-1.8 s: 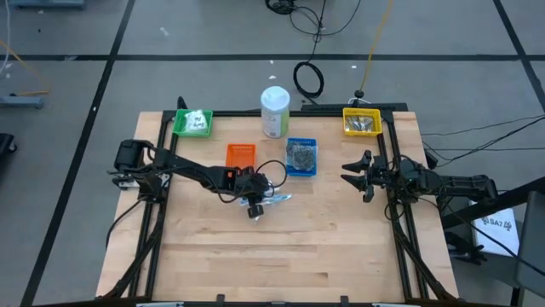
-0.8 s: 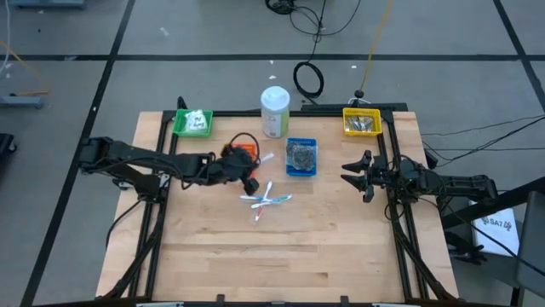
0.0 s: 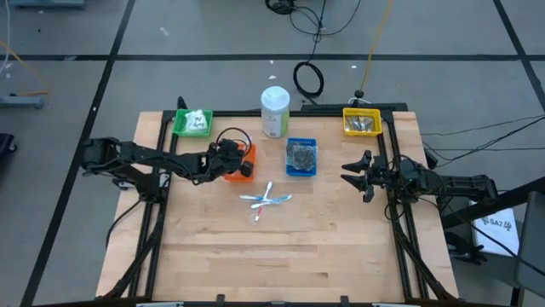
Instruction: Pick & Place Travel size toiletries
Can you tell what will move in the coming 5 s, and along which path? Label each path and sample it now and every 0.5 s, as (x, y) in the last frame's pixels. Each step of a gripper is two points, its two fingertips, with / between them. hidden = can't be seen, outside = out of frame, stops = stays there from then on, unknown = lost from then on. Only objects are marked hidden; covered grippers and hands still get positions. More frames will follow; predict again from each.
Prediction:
blue toothbrush: (261, 200) (261, 200) (261, 200) (261, 200) (260, 200) (260, 199) (257, 188) (244, 157) (236, 146) (236, 147) (238, 150)
robot's left gripper: (244, 151)/(244, 151) (242, 149)/(248, 153) (272, 180)/(273, 190) (278, 195)/(279, 204) (277, 197)/(277, 206) (276, 199)/(276, 204) (283, 194)/(283, 198) (256, 143)/(257, 144) (245, 132)/(246, 132) (243, 135)/(246, 136) (241, 134)/(247, 136)

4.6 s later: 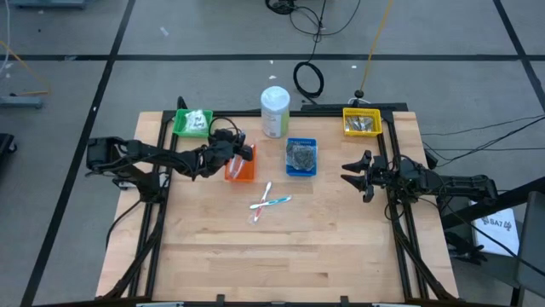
robot's left gripper: (242, 134)/(245, 135) (240, 133)/(248, 136) (261, 141)/(269, 153) (278, 177)/(280, 193) (276, 198)/(276, 211) (273, 194)/(275, 206) (273, 200)/(274, 205) (280, 198)/(280, 199) (280, 193)/(280, 194) (278, 199)/(279, 212) (277, 203)/(277, 213)

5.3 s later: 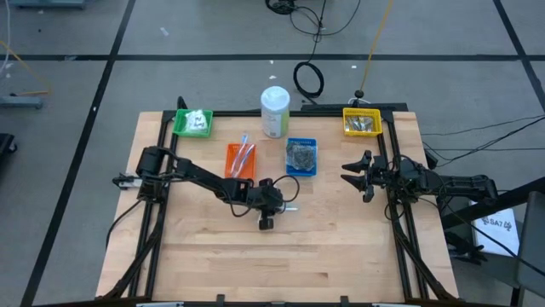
teal toothbrush: (277, 208) (282, 202) (268, 171) (256, 150) (253, 151) stops
robot's left gripper: (276, 207)/(277, 210) (285, 205)/(285, 205) (275, 157)/(275, 157) (254, 145)/(255, 145) (249, 147)/(251, 149) (252, 146)/(257, 150) (270, 183)/(272, 190) (266, 198)/(269, 206) (264, 198)/(270, 209) (264, 206)/(266, 211) (269, 215)/(269, 215)

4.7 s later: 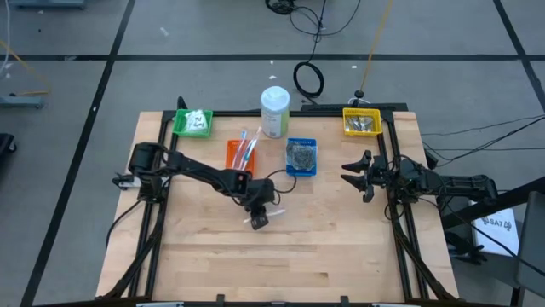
pink toothbrush: (264, 216) (267, 201) (247, 154) (239, 143) (240, 147) (242, 150) stops
robot's left gripper: (265, 215)/(265, 215) (273, 200)/(273, 201) (251, 149)/(251, 149) (239, 141)/(240, 141) (241, 144)/(242, 144) (237, 141)/(244, 145) (245, 146)/(251, 154) (225, 150)/(222, 166) (210, 150)/(211, 166) (208, 152)/(209, 167) (213, 157)/(215, 172)

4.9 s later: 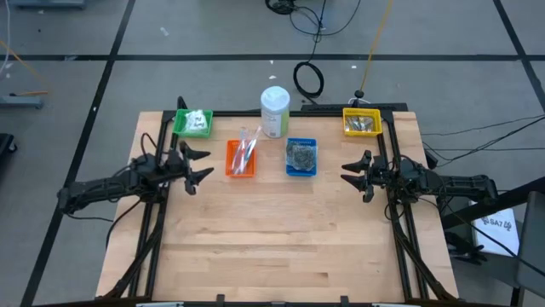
robot's left gripper: (211, 153)/(214, 168) (215, 170)/(214, 185) (215, 168)/(216, 183) (215, 165)/(216, 180) stops

